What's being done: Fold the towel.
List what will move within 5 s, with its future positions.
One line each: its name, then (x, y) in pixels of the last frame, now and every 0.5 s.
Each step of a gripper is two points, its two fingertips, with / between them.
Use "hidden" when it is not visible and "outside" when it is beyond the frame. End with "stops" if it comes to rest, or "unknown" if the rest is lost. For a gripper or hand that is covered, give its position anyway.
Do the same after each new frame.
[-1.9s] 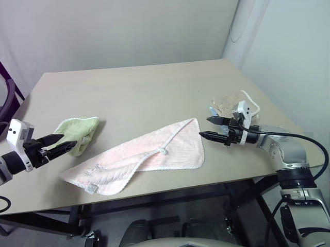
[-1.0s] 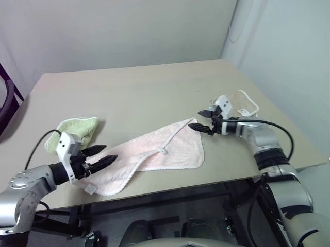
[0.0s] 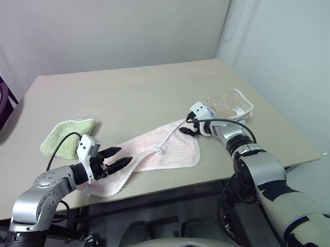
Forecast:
pink towel: (138, 157) (138, 156) (140, 154) (144, 146) (149, 129) (153, 120) (154, 117) (150, 111) (137, 87) (142, 112) (147, 137)
left gripper: (122, 148)/(133, 157) (120, 147)/(131, 157) (118, 146)/(129, 156) (117, 147)/(127, 157) (135, 157)/(145, 169) (139, 163)/(146, 175) (129, 158)/(130, 161) (95, 113)/(97, 114) (66, 67)/(67, 69) (69, 106)/(70, 108) (71, 145)/(72, 147)
right gripper: (188, 117)/(179, 129) (188, 113)/(181, 124) (187, 109)/(183, 115) (186, 99)/(185, 100) (182, 73)/(181, 75) (184, 62)/(183, 64) (190, 62)/(189, 65) (199, 65)/(198, 67) (205, 67)/(204, 69) (212, 98)/(211, 100) (219, 128)/(217, 130)

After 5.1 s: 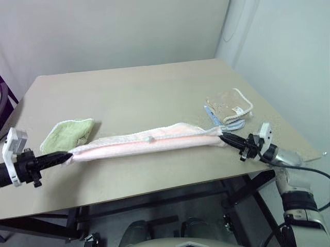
pink towel: (148, 142) (145, 156) (145, 151) (145, 148) (147, 145) (147, 145) (147, 145) (150, 144) (146, 145) (141, 145) (135, 145)
left gripper: (71, 153)/(73, 154) (62, 173)/(64, 175) (71, 153)/(72, 154) (74, 144)/(78, 146) (65, 139)/(77, 144) (87, 138)/(98, 146) (101, 152)/(112, 160) (97, 158)/(109, 166) (93, 162)/(105, 170) (86, 145)/(98, 152) (79, 129)/(91, 134)
right gripper: (220, 134)/(219, 136) (222, 147)/(220, 149) (212, 132)/(211, 135) (208, 122)/(204, 127) (210, 112)/(200, 122) (205, 130)/(202, 131) (202, 142)/(206, 151) (204, 130)/(211, 143) (210, 132)/(213, 136) (193, 130)/(194, 133) (176, 127)/(176, 129)

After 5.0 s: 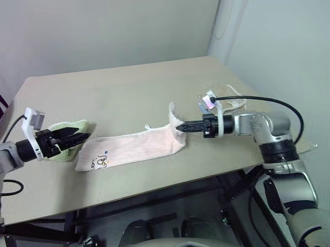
pink towel: (135, 145) (129, 147) (128, 147) (128, 147) (128, 147) (128, 148) (127, 149) (127, 149) (127, 149) (129, 147) (135, 146)
left gripper: (79, 129)/(91, 134) (91, 125)/(102, 132) (96, 124)/(107, 132) (123, 127)/(126, 130) (144, 136)/(145, 138) (142, 153)/(144, 154) (112, 142)/(114, 143) (85, 165)/(82, 169) (79, 165)/(77, 171) (86, 156)/(82, 163) (96, 150)/(93, 156)
right gripper: (176, 127)/(176, 129) (144, 143)/(144, 144) (136, 145)/(130, 153) (157, 107)/(155, 110) (150, 129)/(149, 130) (154, 133)/(151, 137) (160, 134)/(159, 136) (159, 141)/(158, 143) (159, 141)/(158, 143) (161, 140)/(160, 142) (165, 139)/(164, 140)

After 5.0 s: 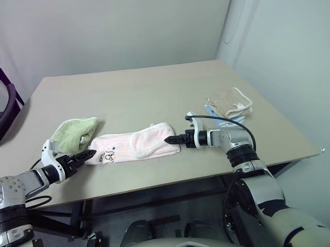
pink towel: (135, 146) (135, 146) (139, 143) (155, 134) (157, 138) (158, 139) (158, 139) (156, 140) (153, 142) (154, 140) (163, 140)
left gripper: (96, 150)/(93, 156) (100, 154)/(98, 156) (108, 140)/(108, 142) (161, 128)/(161, 129) (169, 137)/(170, 139) (155, 126)/(162, 135) (140, 124)/(142, 126) (148, 131)/(150, 132) (138, 128)/(140, 130) (133, 139)/(124, 149) (156, 133)/(147, 148)
right gripper: (165, 139)/(164, 140) (165, 137)/(164, 139) (177, 137)/(176, 139) (186, 135)/(184, 136) (190, 136)/(188, 138) (193, 127)/(192, 128) (176, 117)/(173, 120) (161, 132)/(159, 134) (161, 127)/(157, 132) (169, 116)/(161, 121) (173, 118)/(163, 122)

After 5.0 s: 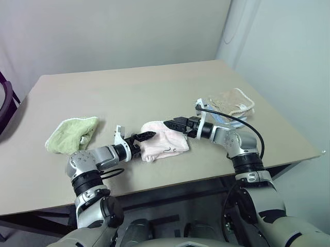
pink towel: (163, 140) (169, 139) (166, 140) (104, 88) (33, 101) (38, 119) (46, 138) (43, 144) (45, 143) (49, 140) (53, 138)
left gripper: (156, 133)/(147, 148) (166, 138)/(163, 142) (162, 139)/(160, 143) (103, 86)/(103, 91) (31, 102)/(32, 108) (37, 117)/(38, 123) (49, 141)/(50, 146) (50, 145)/(51, 160) (60, 150)/(64, 167) (79, 154)/(90, 170) (99, 159)/(115, 173)
right gripper: (173, 118)/(163, 122) (181, 120)/(171, 123) (185, 120)/(174, 122) (180, 125)/(170, 128) (172, 126)/(162, 131) (173, 127)/(163, 132) (181, 128)/(170, 134) (182, 127)/(172, 133) (183, 123)/(173, 129) (186, 116)/(176, 124) (189, 110)/(179, 118)

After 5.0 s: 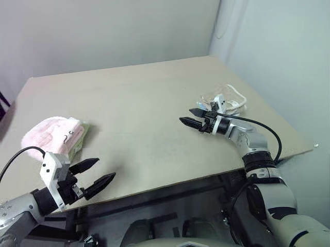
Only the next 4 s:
pink towel: (53, 138) (75, 128) (81, 126) (87, 124) stops
left gripper: (99, 159)/(115, 173) (110, 150)/(125, 165) (113, 144)/(127, 157) (104, 140)/(119, 151) (92, 134)/(109, 143) (74, 145)/(90, 152) (45, 137)/(62, 141) (43, 134)/(59, 137) (47, 129)/(63, 132)
right gripper: (189, 110)/(179, 118) (192, 112)/(182, 121) (195, 112)/(185, 121) (196, 111)/(185, 120) (197, 109)/(187, 118) (221, 119)/(213, 129) (241, 105)/(231, 114) (242, 104)/(231, 114) (230, 103)/(221, 114)

